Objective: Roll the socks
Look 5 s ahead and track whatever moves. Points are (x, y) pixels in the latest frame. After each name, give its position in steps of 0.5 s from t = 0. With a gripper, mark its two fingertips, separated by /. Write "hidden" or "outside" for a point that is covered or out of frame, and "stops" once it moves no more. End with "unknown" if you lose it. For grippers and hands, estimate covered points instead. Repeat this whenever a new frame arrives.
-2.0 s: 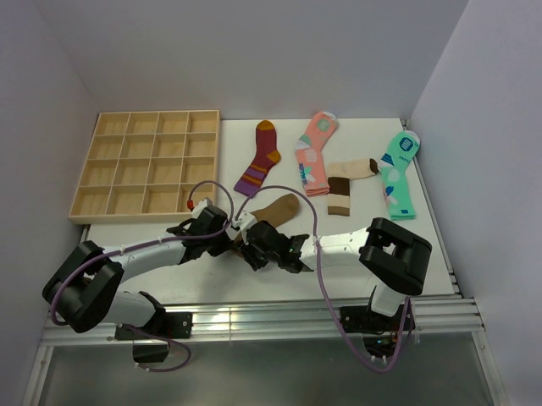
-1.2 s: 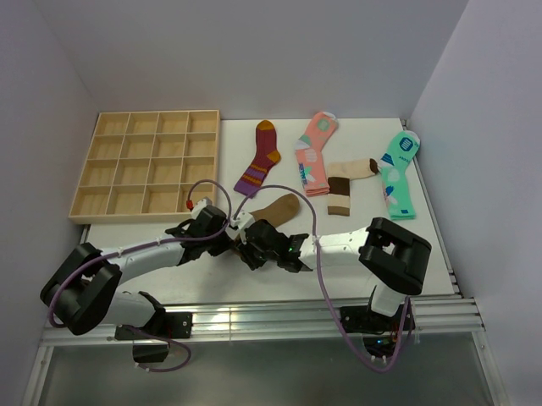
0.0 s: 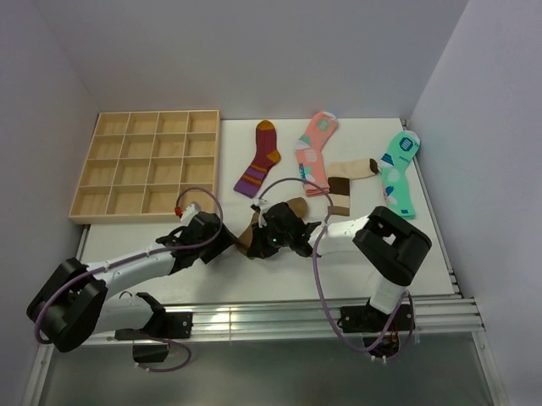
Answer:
robot's left gripper: (220, 250)/(235, 238) (223, 249)/(238, 237) (233, 246)/(243, 238) (241, 242)/(242, 241) (240, 243)/(241, 242) (238, 244)/(239, 243) (237, 245)/(238, 244) (237, 245)/(238, 244) (237, 245)/(238, 244) (236, 244)/(237, 244) (227, 245)/(234, 241)
robot's right gripper: (249, 253)/(249, 253) (253, 254)/(253, 254) (253, 253)/(253, 253) (253, 251)/(256, 252) (252, 252)/(260, 248) (245, 251)/(252, 244) (246, 258)/(253, 251) (246, 259)/(254, 251) (243, 257)/(251, 250) (243, 259)/(251, 252) (244, 256)/(244, 256)

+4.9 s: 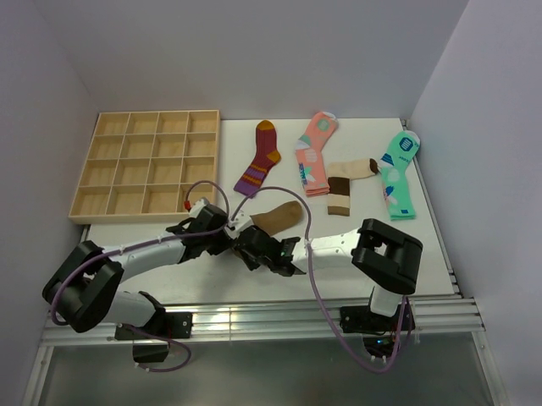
brown sock: (268, 225) (265, 226) (267, 225) (268, 225) (268, 224) (268, 224) (268, 224) (264, 225) (261, 228) (257, 230) (257, 232)
robot's left gripper: (230, 245)/(234, 242) (219, 250)/(234, 238) (226, 251)/(241, 240) (233, 247)/(242, 239) (239, 243)/(241, 241) (238, 244)/(240, 243) (236, 245)/(239, 244) (235, 245)/(238, 244) (225, 250)/(238, 241) (217, 255)/(234, 242) (224, 252)/(239, 240)
robot's right gripper: (245, 255)/(245, 255) (249, 254)/(249, 254) (253, 253)/(253, 253) (254, 252)/(254, 252) (255, 251)/(258, 251) (250, 256)/(258, 250) (245, 260)/(252, 252) (244, 260)/(251, 252) (243, 258)/(243, 258) (247, 256)/(247, 256) (247, 255)/(247, 255)

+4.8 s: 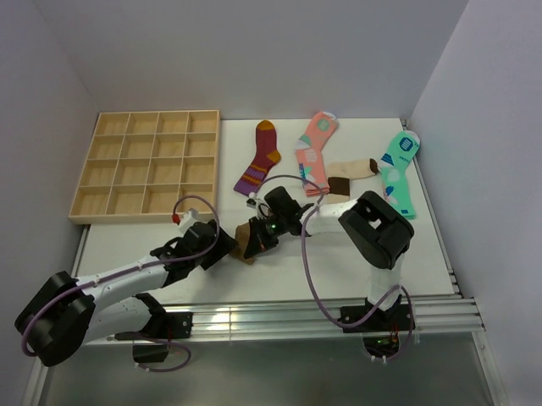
robot's left gripper: (220, 255)/(236, 242) (227, 250)/(241, 238) (233, 247)/(237, 244) (233, 246)/(236, 245) (234, 246)/(236, 245) (233, 247)/(236, 245) (223, 249)/(238, 239) (220, 253)/(237, 241) (225, 249)/(241, 238) (234, 244)/(242, 238) (238, 243)/(240, 241)
robot's right gripper: (246, 256)/(246, 256) (248, 254)/(248, 254) (248, 251)/(250, 250) (246, 252)/(254, 245) (242, 259)/(250, 250) (242, 261)/(249, 254) (245, 256)/(245, 256) (248, 251)/(248, 251) (251, 249)/(251, 249) (252, 248)/(252, 248) (254, 245)/(260, 243)

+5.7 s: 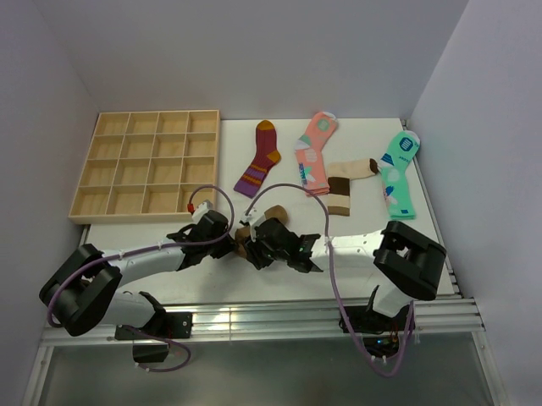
robot's left gripper: (234, 246)/(237, 245) (234, 246)/(237, 245) (234, 246)/(237, 245) (233, 247)/(236, 245) (224, 249)/(235, 243) (211, 254)/(229, 241) (221, 250)/(236, 239) (230, 244)/(240, 237) (236, 242)/(240, 239) (236, 242)/(239, 240) (232, 245)/(240, 239)
robot's right gripper: (247, 258)/(255, 251) (246, 259)/(254, 250) (243, 258)/(252, 249) (243, 258)/(251, 250) (245, 253)/(245, 253) (248, 252)/(248, 252) (249, 250)/(249, 250) (249, 249)/(250, 250) (252, 243)/(258, 242) (251, 244)/(258, 240) (259, 244)/(259, 244)

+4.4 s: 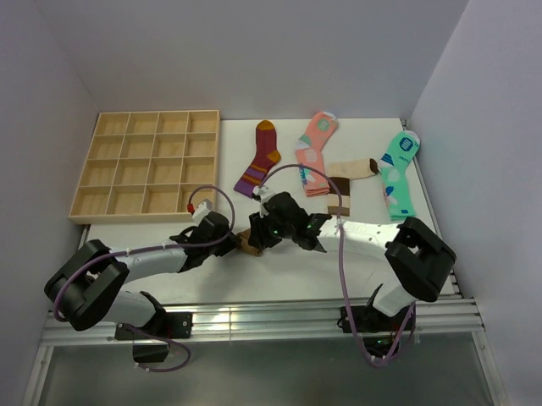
robot's left gripper: (236, 242)/(239, 240) (234, 244)/(239, 240) (226, 248)/(242, 237) (222, 250)/(240, 237) (231, 244)/(247, 232) (240, 238)/(243, 236) (241, 240)/(244, 238) (241, 240)/(244, 238) (240, 240)/(244, 238) (237, 242)/(240, 240) (222, 248)/(241, 237)
robot's right gripper: (249, 242)/(256, 238) (258, 245)/(258, 245) (261, 241)/(261, 241) (260, 240)/(260, 240) (260, 240)/(260, 240) (259, 240)/(259, 240) (253, 248)/(264, 240) (249, 255)/(259, 245) (248, 253)/(258, 244) (253, 248)/(253, 248) (255, 244)/(255, 244)

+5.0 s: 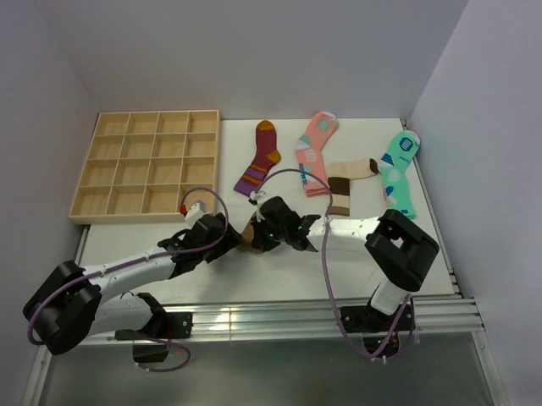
brown sock: (257, 231) (259, 229) (261, 228) (263, 228) (264, 228) (267, 228) (267, 229) (267, 229) (266, 229) (263, 229) (261, 229)
robot's left gripper: (222, 248)/(241, 236) (224, 245)/(242, 234) (230, 244)/(247, 233) (237, 237)/(253, 228) (245, 233)/(254, 228) (249, 234)/(255, 231) (249, 235)/(254, 232) (245, 237)/(254, 232) (236, 241)/(256, 229) (235, 240)/(255, 229) (229, 244)/(249, 233)
robot's right gripper: (255, 244)/(255, 244) (258, 242)/(258, 242) (260, 241)/(260, 241) (261, 241)/(261, 241) (262, 240)/(262, 240) (267, 240)/(273, 239) (262, 245)/(270, 240) (266, 245)/(266, 245) stops

